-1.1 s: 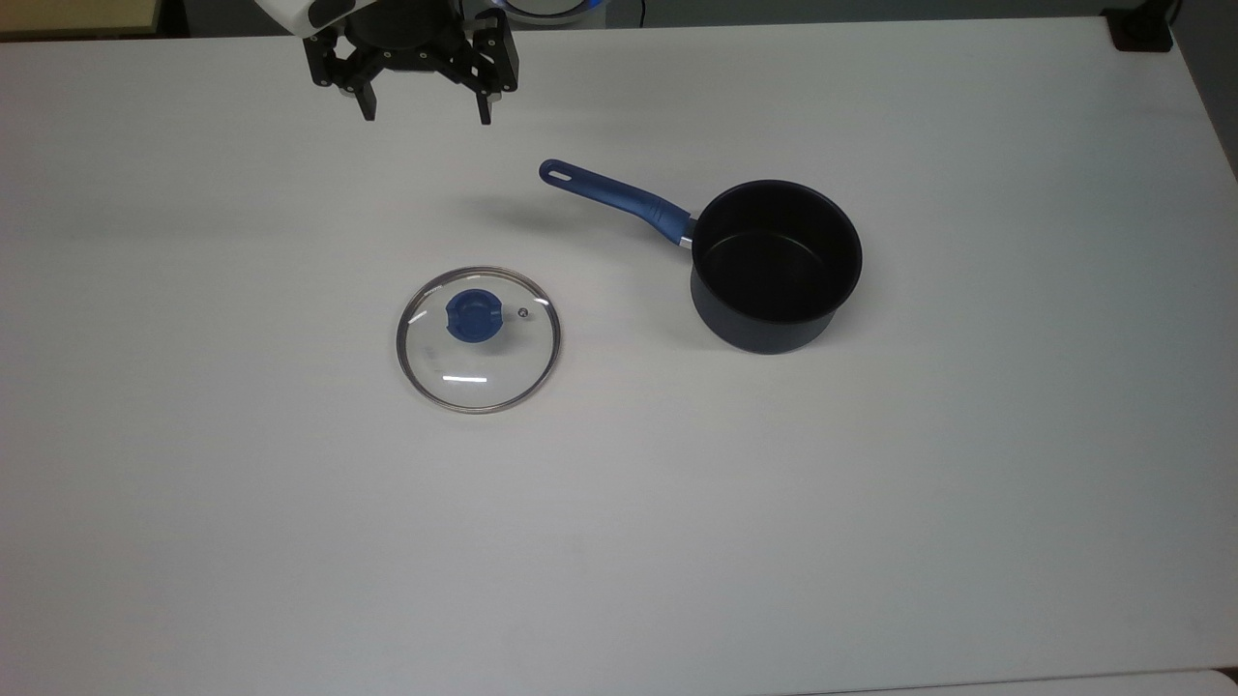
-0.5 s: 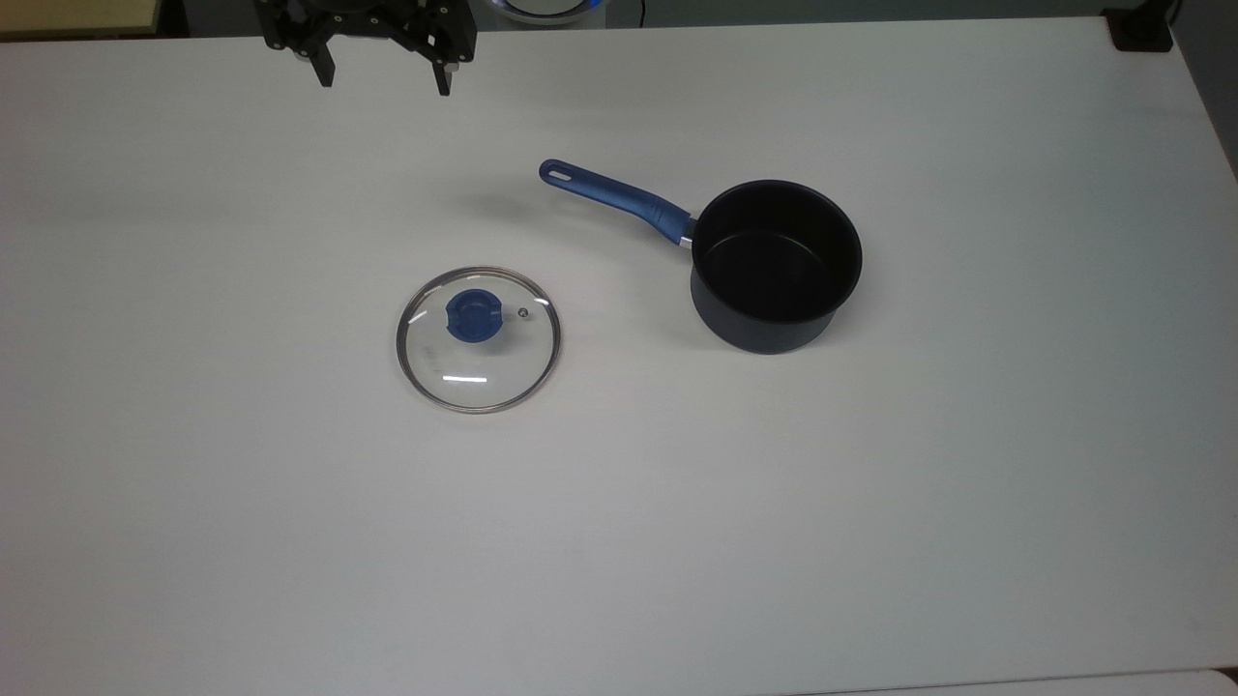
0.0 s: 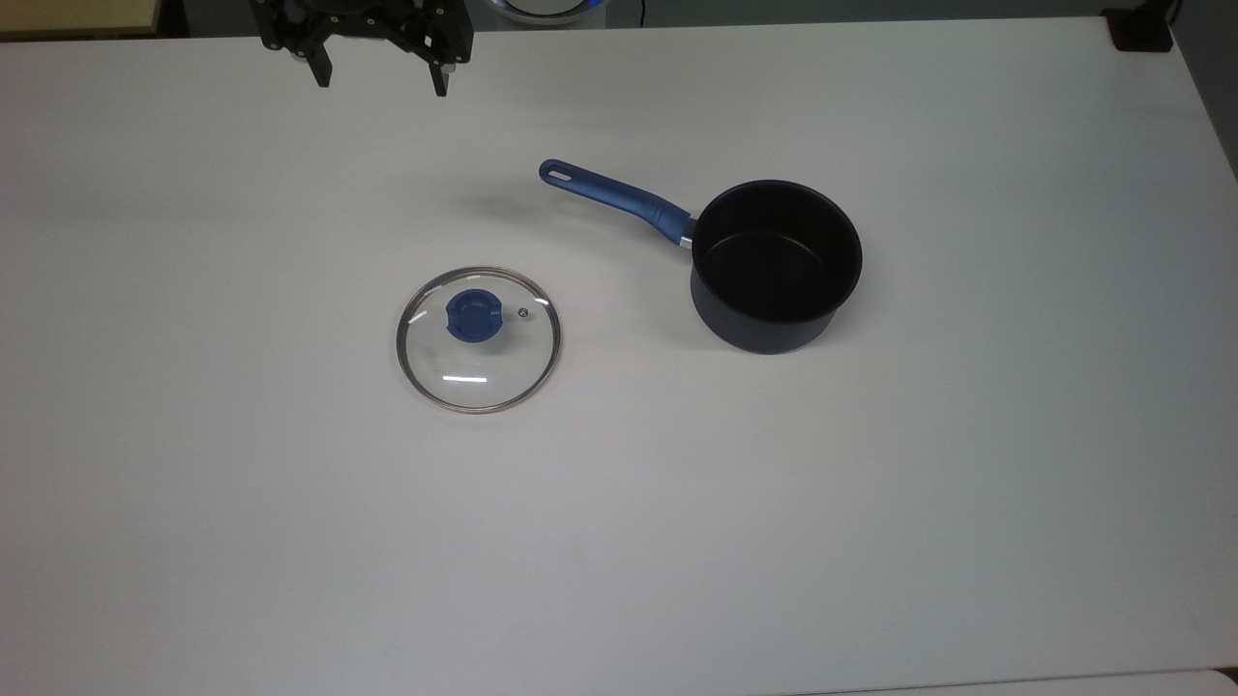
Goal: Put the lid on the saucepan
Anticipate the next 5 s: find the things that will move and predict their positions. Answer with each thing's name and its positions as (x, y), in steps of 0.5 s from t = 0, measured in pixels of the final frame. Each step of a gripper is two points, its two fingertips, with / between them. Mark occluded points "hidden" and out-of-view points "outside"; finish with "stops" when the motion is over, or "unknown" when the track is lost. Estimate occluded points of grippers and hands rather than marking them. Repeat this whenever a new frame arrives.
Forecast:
glass lid with blue knob: (480, 338) (480, 338) (480, 338) (480, 338) (480, 338) (480, 338) (480, 338) (474, 339) (470, 341) (465, 337) (444, 305)
robot gripper: (323, 85)/(441, 95) (323, 91)/(443, 100) (326, 123)/(443, 131) (339, 201)/(451, 211) (358, 276)/(462, 284) (418, 311)/(516, 309) (424, 311)/(508, 308) (434, 318)/(499, 315) (434, 324)/(494, 322) (428, 320)/(489, 319) (405, 284)/(471, 287)

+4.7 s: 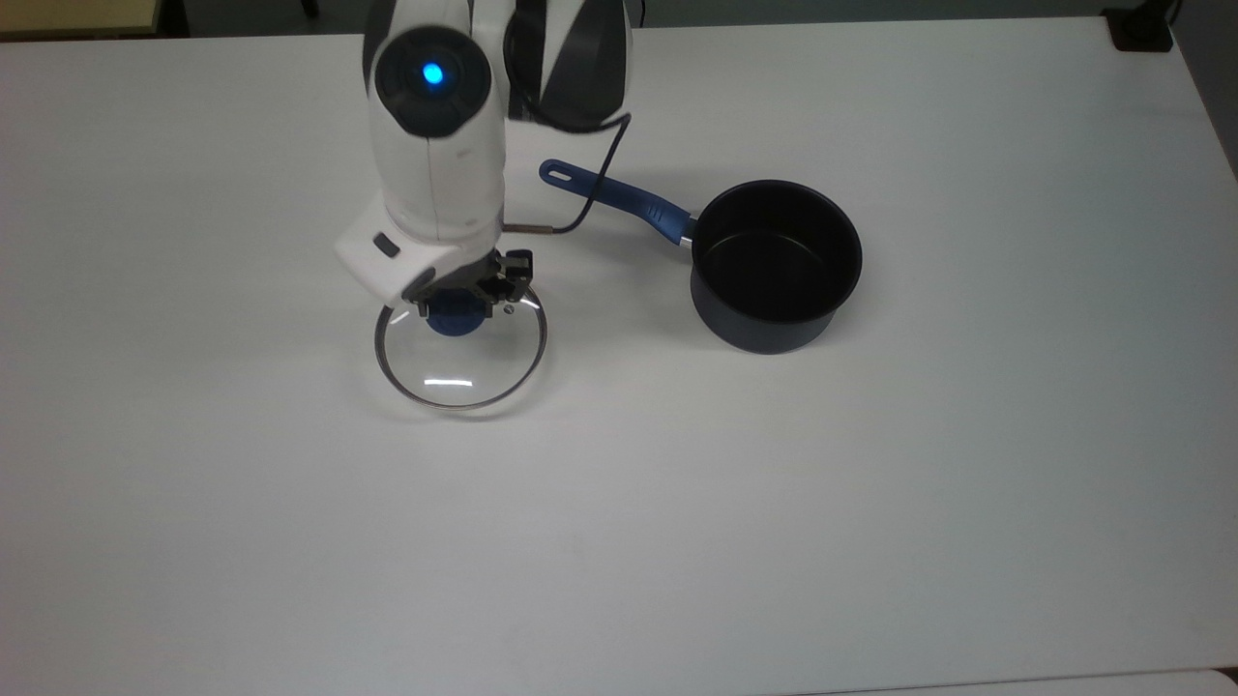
glass lid with blue knob: (460, 333) (432, 284) (561, 276) (691, 267) (780, 250) (783, 255) (782, 250) stops
robot gripper: (424, 315)/(486, 315) (390, 261)/(459, 265) (525, 250)/(593, 255) (661, 238)/(727, 245) (759, 218)/(820, 229) (763, 226)/(823, 237) (763, 221)/(823, 232) (760, 213)/(821, 224) (744, 207)/(830, 224) (692, 200)/(797, 208) (626, 190)/(735, 195)

